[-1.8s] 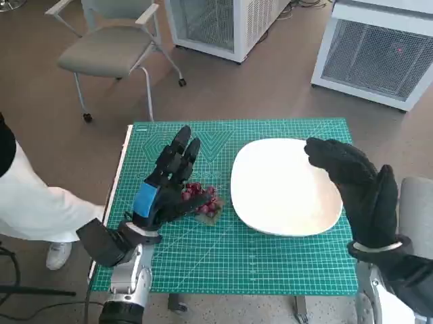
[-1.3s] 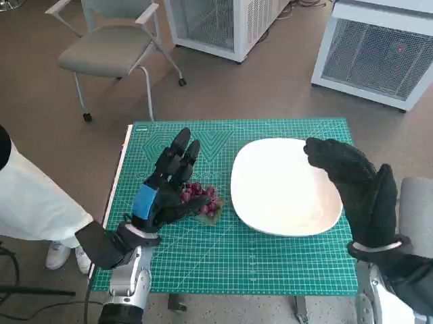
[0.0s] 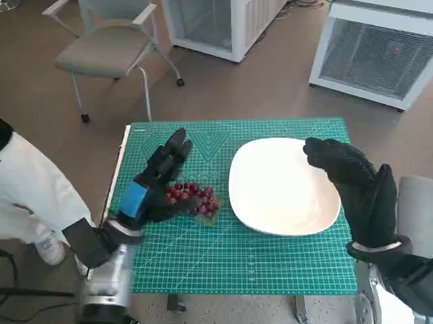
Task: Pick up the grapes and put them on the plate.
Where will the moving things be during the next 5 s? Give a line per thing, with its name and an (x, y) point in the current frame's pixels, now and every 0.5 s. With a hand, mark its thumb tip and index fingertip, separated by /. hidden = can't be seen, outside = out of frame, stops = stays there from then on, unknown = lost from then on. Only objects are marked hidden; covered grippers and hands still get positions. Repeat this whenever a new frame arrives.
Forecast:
left robot hand: (197, 202)/(189, 142) (181, 204)/(182, 143) (186, 208)/(197, 157) (191, 210)/(203, 162) (189, 211)/(198, 164) (189, 212)/(200, 171) (190, 213)/(202, 175) (191, 212)/(204, 177) (192, 208)/(206, 176) (193, 204)/(208, 175) (192, 203)/(207, 175)
right robot hand: (384, 165)/(308, 141) (387, 166)/(308, 141) (389, 167)/(310, 141) (392, 168)/(312, 141) (392, 169)/(312, 143) (392, 169)/(312, 143) (394, 171)/(313, 144) (395, 172)/(314, 145) stops

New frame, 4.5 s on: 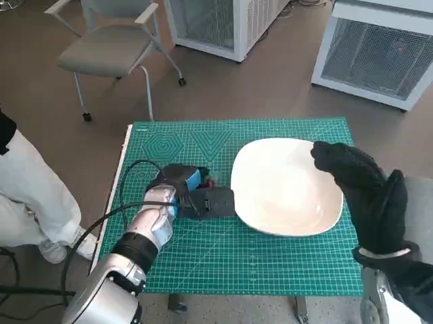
bunch of red grapes: (189, 196) (188, 196) (188, 195) (187, 193) (185, 183) (181, 171) (184, 165) (187, 167) (198, 166) (230, 158) (271, 146)
left robot hand: (193, 204)/(208, 175) (192, 203)/(207, 175) (192, 203)/(207, 175) (191, 200)/(206, 173) (191, 189)/(206, 162) (187, 178)/(204, 153) (189, 176)/(206, 144) (191, 177)/(208, 146) (202, 175)/(220, 145) (234, 168)/(255, 137) (275, 157)/(302, 127)
right robot hand: (397, 171)/(316, 144) (398, 170)/(316, 143) (398, 169)/(316, 142) (399, 168)/(317, 141) (399, 169)/(317, 141) (400, 167)/(317, 140) (400, 167)/(317, 140) (401, 167)/(318, 139) (401, 168)/(318, 139) (403, 170)/(320, 141) (406, 174)/(323, 144)

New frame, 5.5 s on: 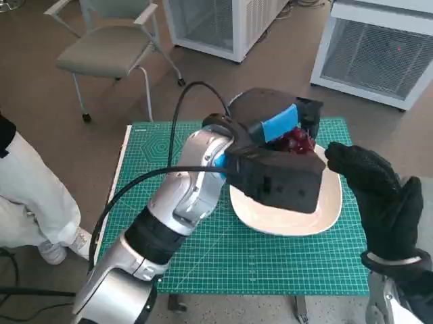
bunch of red grapes: (280, 153) (284, 157) (287, 180) (288, 194) stops
left robot hand: (288, 162)/(313, 134) (292, 163)/(318, 138) (299, 162)/(326, 134) (304, 156)/(335, 119) (286, 143)/(325, 94) (257, 151)/(279, 108) (230, 166)/(240, 129) (213, 180)/(223, 141) (209, 183)/(218, 143) (207, 186)/(212, 141) (206, 192)/(204, 138)

